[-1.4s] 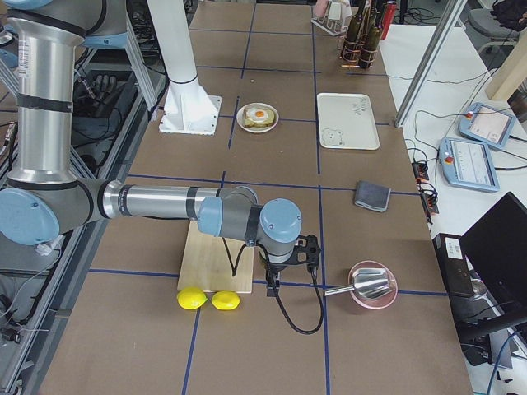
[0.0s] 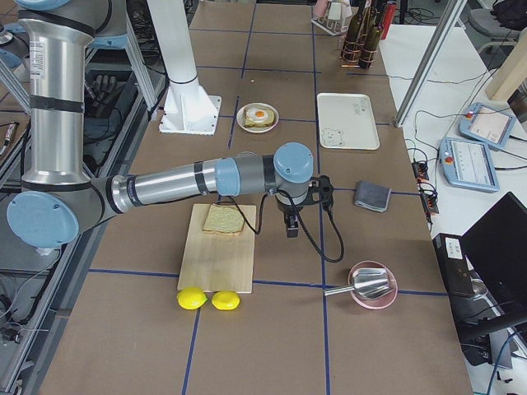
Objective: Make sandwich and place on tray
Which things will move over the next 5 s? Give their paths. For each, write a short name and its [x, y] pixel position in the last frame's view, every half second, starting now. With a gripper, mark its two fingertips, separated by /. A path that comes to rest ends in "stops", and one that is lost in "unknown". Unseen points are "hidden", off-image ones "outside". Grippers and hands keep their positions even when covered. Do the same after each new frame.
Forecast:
plain bread slice: [224, 220] [224, 220] [224, 220] [224, 220] [224, 220] [224, 220] [224, 220] [224, 221] [224, 221] [237, 192] [251, 162]
left gripper: [292, 238]/[292, 235] [268, 240]/[268, 238] [244, 243]/[244, 240] [227, 245]/[228, 241] [222, 246]/[224, 239] [217, 248]/[219, 238] [214, 245]/[216, 234] [214, 240]/[216, 232] [214, 235]/[215, 231] [229, 205]/[230, 201] [244, 174]/[244, 170]

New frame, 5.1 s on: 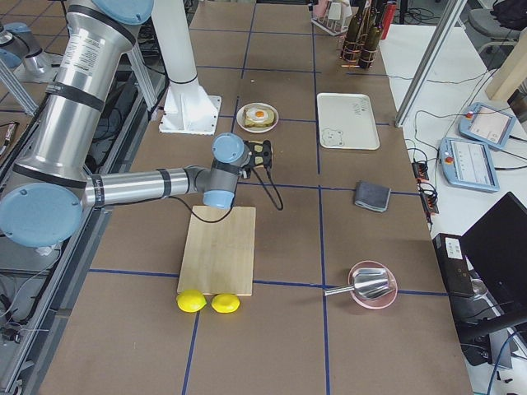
plain bread slice: [254, 154] [264, 126] [269, 107] [263, 109] [260, 110] [259, 112] [259, 113] [259, 114] [259, 114] [259, 114] hidden
left gripper: [249, 165]/[249, 161] [258, 136]/[258, 132] [263, 115]/[263, 111] [258, 116]/[258, 111] [258, 118]/[258, 114] [263, 122]/[263, 118] [267, 126]/[267, 122] [278, 136]/[279, 132] [291, 150]/[294, 146] [302, 162]/[307, 158] [304, 165]/[309, 161]
right gripper: outside outside outside outside outside outside [305, 33]/[306, 30] [294, 49]/[296, 46] [279, 71]/[281, 67] [266, 91]/[267, 87] [259, 103]/[259, 97]

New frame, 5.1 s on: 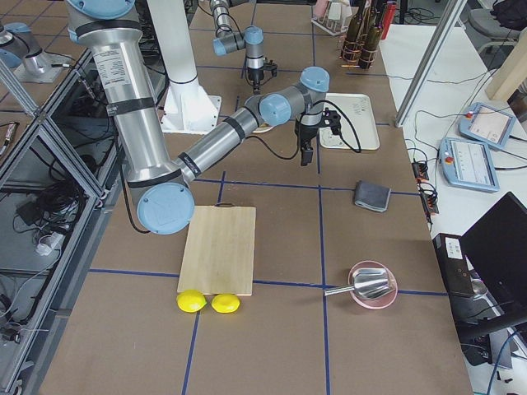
plain bread slice: hidden hidden hidden hidden hidden [331, 97] [346, 100] [351, 105] stops
round white plate: [258, 118] [258, 118] [258, 118] [271, 116] [301, 110] [329, 106] [345, 109] [350, 114] stops
sandwich base bread slice: [259, 119] [259, 119] [259, 119] [271, 117] [302, 110] [330, 105] [345, 108] [350, 114] stops
left gripper: [304, 166]/[310, 162] [305, 166]/[311, 162] [306, 166]/[312, 162] [306, 168]/[312, 164] [305, 173]/[311, 170] [305, 178]/[310, 175] [304, 179]/[309, 176] [304, 179]/[309, 176] [304, 180]/[309, 177] [304, 182]/[309, 179] [306, 195]/[310, 192]
right gripper: [257, 106]/[257, 100] [257, 106]/[257, 101] [257, 106]/[257, 102] [268, 103]/[267, 101] [292, 99]/[291, 96] [316, 95]/[314, 93] [330, 100]/[328, 98] [335, 105]/[332, 103] [329, 97]/[326, 94] [319, 79]/[316, 76] [313, 57]/[310, 54]

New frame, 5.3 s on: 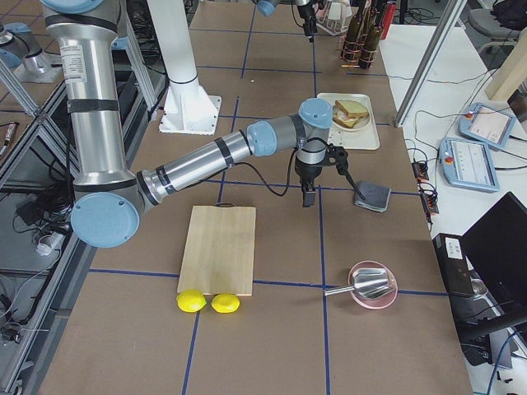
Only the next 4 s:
left gripper: [306, 207]/[311, 205] [303, 224]/[308, 221] [300, 240]/[304, 237] [296, 255]/[299, 253] [289, 267]/[291, 265] [283, 280]/[283, 277] [280, 283]/[280, 280] [278, 284]/[278, 282] [277, 286]/[277, 283]

